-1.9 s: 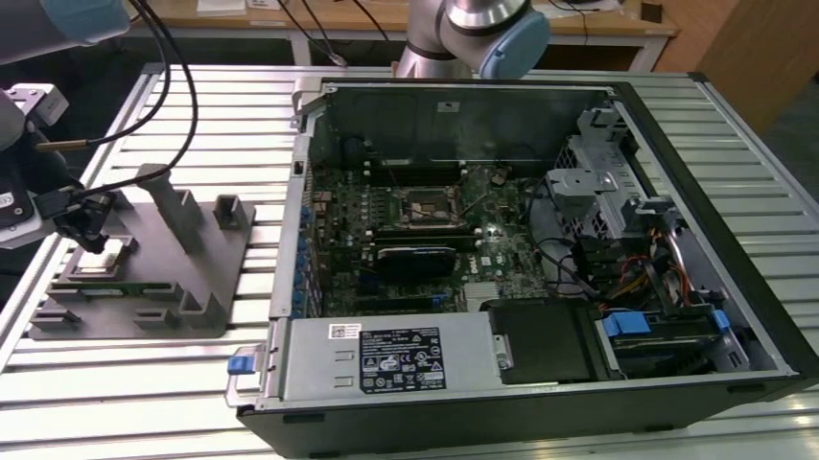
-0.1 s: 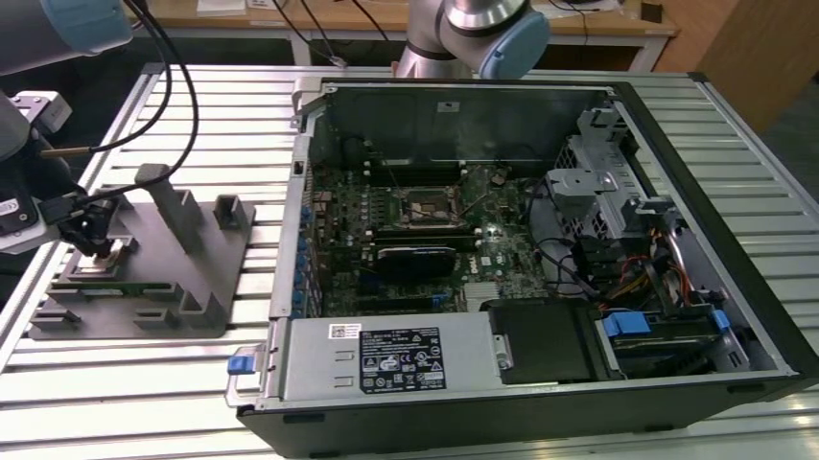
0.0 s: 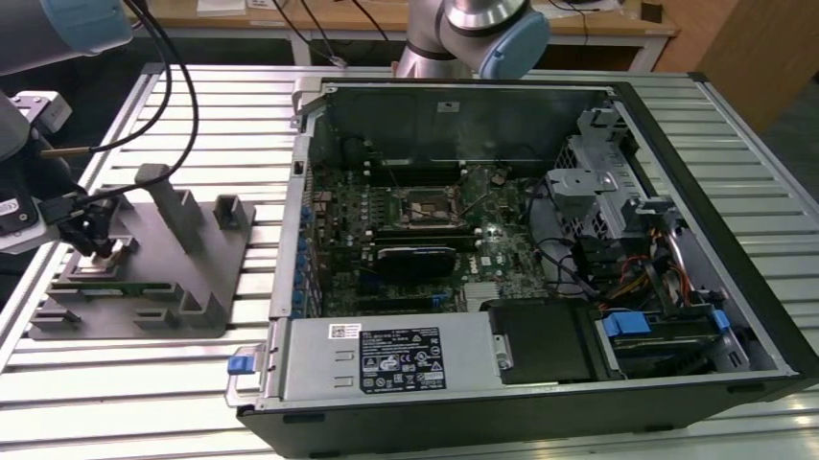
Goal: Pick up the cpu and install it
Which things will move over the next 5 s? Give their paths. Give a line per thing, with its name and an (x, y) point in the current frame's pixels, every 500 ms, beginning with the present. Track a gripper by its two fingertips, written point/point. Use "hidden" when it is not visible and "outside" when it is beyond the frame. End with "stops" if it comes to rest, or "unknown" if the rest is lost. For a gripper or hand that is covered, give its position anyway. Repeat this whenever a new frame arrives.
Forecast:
gripper: (106, 250)/(97, 250) (113, 250)/(90, 249) (119, 249)/(82, 248) stops

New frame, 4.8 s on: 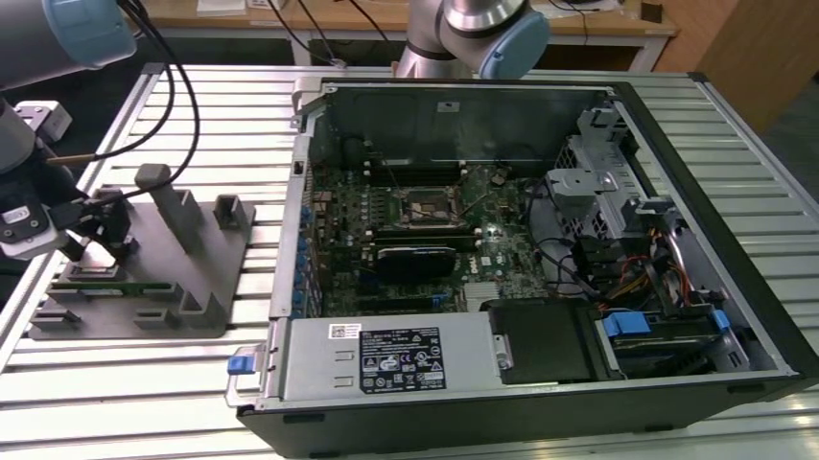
square silver CPU: (100, 256) (100, 256) (100, 256) (100, 256) (99, 256) (99, 256) (98, 255) (95, 253) (93, 251) (89, 247) (84, 242)

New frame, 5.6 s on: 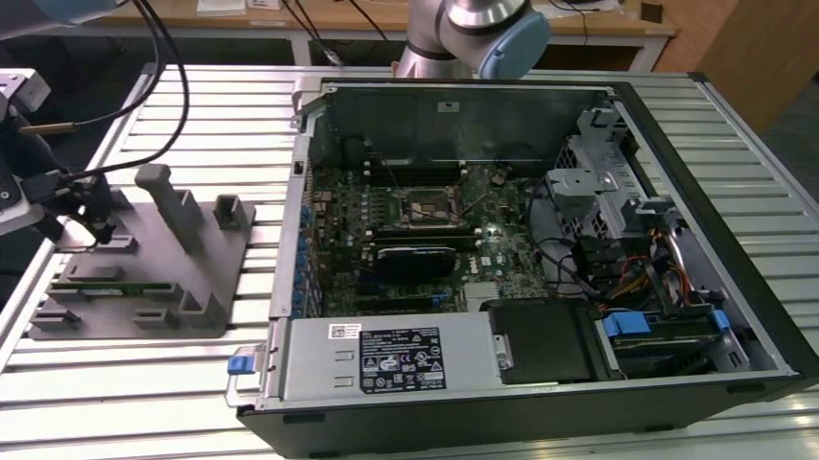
square silver CPU: (78, 235) (68, 228) (60, 218) (51, 208) (43, 197) (34, 186) (26, 174) (17, 163) (9, 152) (3, 143) (9, 143)
gripper: (106, 236)/(68, 237) (99, 228)/(61, 229) (92, 219)/(52, 220) (85, 210)/(44, 211) (78, 199)/(36, 200) (70, 188)/(27, 189) (62, 176)/(18, 178) (54, 165)/(9, 166) (47, 153)/(1, 155) (42, 145)/outside (42, 145)/outside

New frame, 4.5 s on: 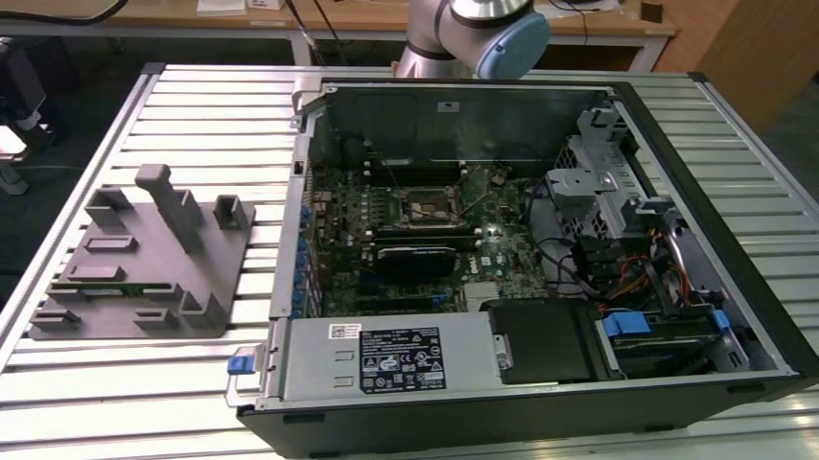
square silver CPU: (3, 143) (9, 143) (17, 143) (27, 143) (37, 143) (47, 143) (58, 143) (70, 143) (82, 143) (95, 143) (106, 143)
gripper: (42, 145)/outside (42, 145)/outside (57, 145)/(11, 147) (67, 145)/(20, 147) (76, 145)/(30, 147) (85, 145)/(39, 147) (96, 145)/(50, 147) (106, 145)/(60, 147) (118, 144)/(72, 147) (130, 144)/(84, 147) (142, 144)/(97, 146)

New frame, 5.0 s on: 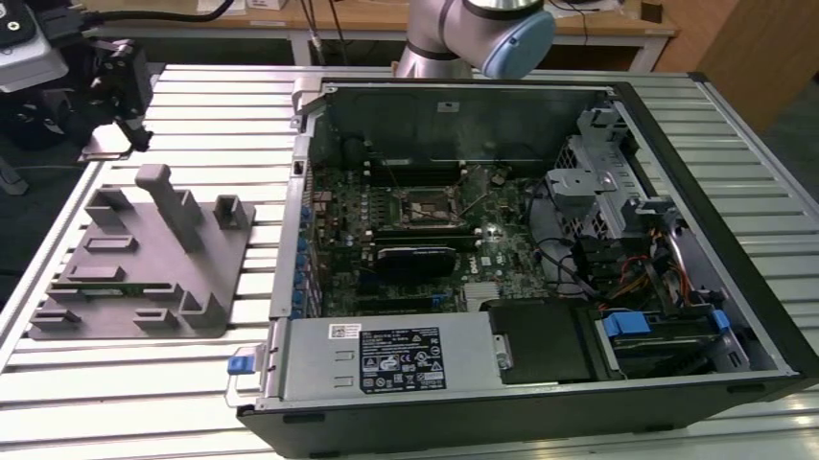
square silver CPU: (106, 143) (124, 142) (135, 141) (146, 141) (162, 140) (178, 140) (195, 139) (212, 139) (231, 139) (249, 139) (264, 140)
gripper: (142, 144)/(97, 146) (155, 144)/(110, 146) (167, 144)/(122, 146) (180, 144)/(134, 146) (193, 144)/(148, 146) (207, 144)/(162, 146) (224, 143)/(179, 146) (241, 143)/(196, 145) (258, 143)/(213, 145) (276, 143)/(231, 145) (293, 143)/(249, 145)

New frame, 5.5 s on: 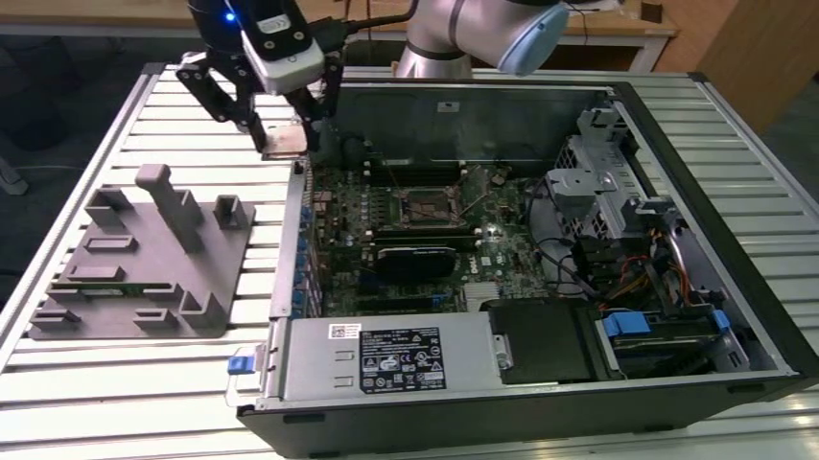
square silver CPU: (285, 142) (304, 145) (322, 148) (339, 149) (361, 151) (380, 154) (394, 158) (408, 163) (412, 166) (415, 169) (416, 173)
gripper: (309, 145)/(266, 147) (326, 149)/(283, 151) (344, 151)/(301, 153) (364, 153)/(322, 155) (385, 154)/(344, 156) (403, 156)/(362, 158) (416, 161)/(375, 163) (428, 166)/(388, 168) (431, 170)/(393, 171) stops

